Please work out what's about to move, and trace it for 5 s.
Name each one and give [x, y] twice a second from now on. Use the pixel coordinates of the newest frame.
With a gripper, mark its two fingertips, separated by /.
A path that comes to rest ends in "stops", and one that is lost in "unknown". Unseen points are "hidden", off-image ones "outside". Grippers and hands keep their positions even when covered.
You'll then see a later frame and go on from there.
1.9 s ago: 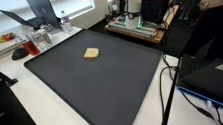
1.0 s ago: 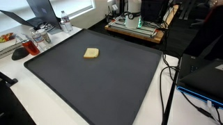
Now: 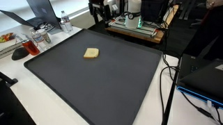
gripper: [97, 24]/[105, 28] [94, 35]/[99, 41] [95, 37]/[99, 44] [95, 43]/[98, 50] [95, 49]/[96, 57] [95, 50]/[94, 59] [95, 52]/[94, 58] [94, 55]/[93, 57] stops

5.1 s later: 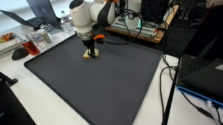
gripper: [94, 55]/[94, 57] [94, 52]/[93, 59] [92, 49]/[93, 58] [93, 47]/[94, 56] [95, 44]/[95, 54] [98, 41]/[98, 50] [100, 39]/[103, 48] [101, 38]/[105, 43] [98, 33]/[102, 36] [89, 27]/[92, 29] [83, 29]/[86, 31]

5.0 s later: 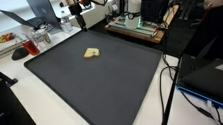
gripper: [83, 29]/[86, 31] [78, 34]/[82, 35] [72, 38]/[78, 40] [70, 43]/[77, 47] [76, 47]/[84, 54] [82, 48]/[90, 59] [89, 50]/[94, 63] [95, 52]/[98, 65] [98, 46]/[99, 59] [103, 42]/[104, 54] [108, 41]/[111, 50]

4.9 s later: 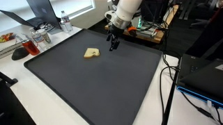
gripper: [108, 41]/[110, 51] [105, 38]/[109, 44] [100, 39]/[105, 44] [99, 40]/[105, 45] [87, 33]/[93, 37] [84, 29]/[91, 30] [86, 34]/[94, 34] [86, 35]/[96, 34] [85, 38]/[96, 36] [86, 41]/[96, 38] [86, 41]/[97, 38]

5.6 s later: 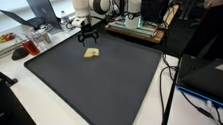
gripper: [85, 46]/[95, 43] [85, 49]/[95, 47] [85, 51]/[95, 48] [87, 52]/[93, 50] [88, 52]/[90, 51] [89, 52]/[90, 52] [89, 53]/[91, 52] [88, 53]/[96, 51] [88, 52]/[98, 48] [84, 48]/[95, 45] [75, 44]/[87, 41]

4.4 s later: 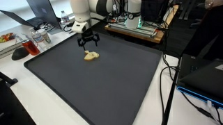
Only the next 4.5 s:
gripper: [85, 49]/[96, 46] [76, 44]/[88, 41] [73, 46]/[84, 41] [72, 51]/[82, 44] [72, 54]/[80, 47] [73, 56]/[81, 49] [74, 54]/[82, 47] [76, 53]/[84, 46] [78, 52]/[85, 46] [77, 50]/[86, 44]

